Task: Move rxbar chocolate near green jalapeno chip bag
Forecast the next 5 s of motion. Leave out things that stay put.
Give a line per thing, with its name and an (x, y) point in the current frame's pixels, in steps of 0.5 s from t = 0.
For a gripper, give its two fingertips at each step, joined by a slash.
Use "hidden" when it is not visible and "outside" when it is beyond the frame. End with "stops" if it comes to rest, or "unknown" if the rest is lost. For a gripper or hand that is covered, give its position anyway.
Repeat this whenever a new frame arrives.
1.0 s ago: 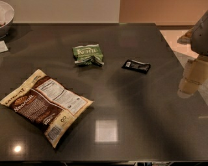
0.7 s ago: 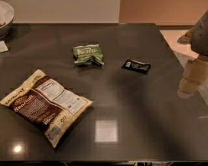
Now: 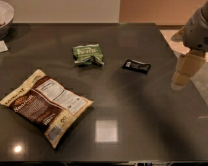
black chocolate RXBAR: (136, 66) (136, 66) (136, 66) (136, 66) (136, 66) (136, 66) (136, 66) (136, 65) (134, 63) (129, 58) (123, 56)
robot gripper: (176, 88)/(173, 39) (161, 80)/(160, 41) (150, 77)/(151, 43) (143, 76)/(146, 47) (140, 77)/(142, 51) (137, 77)/(140, 54) (135, 74)/(137, 55) (135, 70)/(136, 58) (133, 66)/(133, 57) (128, 62)/(127, 53) (122, 60)/(121, 52)

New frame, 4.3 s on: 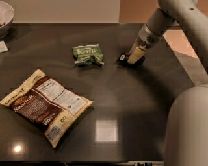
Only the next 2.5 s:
black chocolate RXBAR: (131, 59) (125, 57) (118, 55) (113, 54) (110, 56) (109, 58)
robot gripper: (130, 63)/(129, 54) (124, 61)/(123, 52) (117, 59)/(116, 50) (112, 58)/(111, 49) (109, 58)/(108, 49) (108, 57)/(107, 49)

